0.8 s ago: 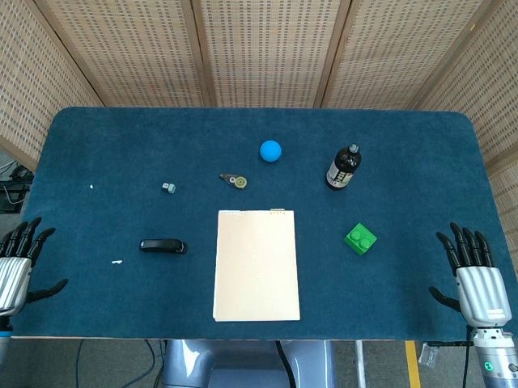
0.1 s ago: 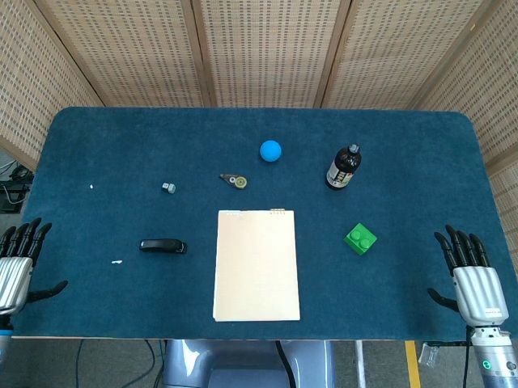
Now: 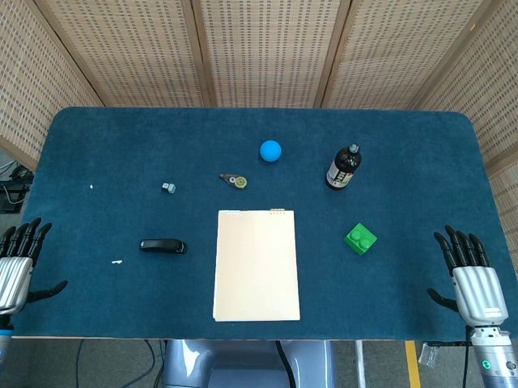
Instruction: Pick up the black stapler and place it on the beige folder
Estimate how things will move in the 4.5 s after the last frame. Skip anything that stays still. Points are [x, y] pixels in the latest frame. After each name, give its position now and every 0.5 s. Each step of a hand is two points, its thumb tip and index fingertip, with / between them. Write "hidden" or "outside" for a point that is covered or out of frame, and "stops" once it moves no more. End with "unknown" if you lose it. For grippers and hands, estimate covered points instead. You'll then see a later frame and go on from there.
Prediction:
black stapler: [163, 246] [163, 246] [163, 246] [163, 246] [163, 246] [184, 242] [222, 248] [238, 256] stops
left robot hand: [67, 282]/[51, 224] [79, 276]/[68, 219] [111, 259]/[107, 217] [143, 255]/[144, 223] [172, 248]/[167, 230] [204, 239]/[196, 231] [242, 254]/[240, 244] [259, 263]/[261, 254] [260, 255]/[266, 240] [235, 250]/[250, 220]
right robot hand: [428, 289]/[435, 233] [428, 291]/[435, 234] [430, 290]/[437, 233] [431, 289]/[440, 232] [431, 288]/[441, 232] [431, 288]/[441, 231] [435, 286]/[448, 229] stops

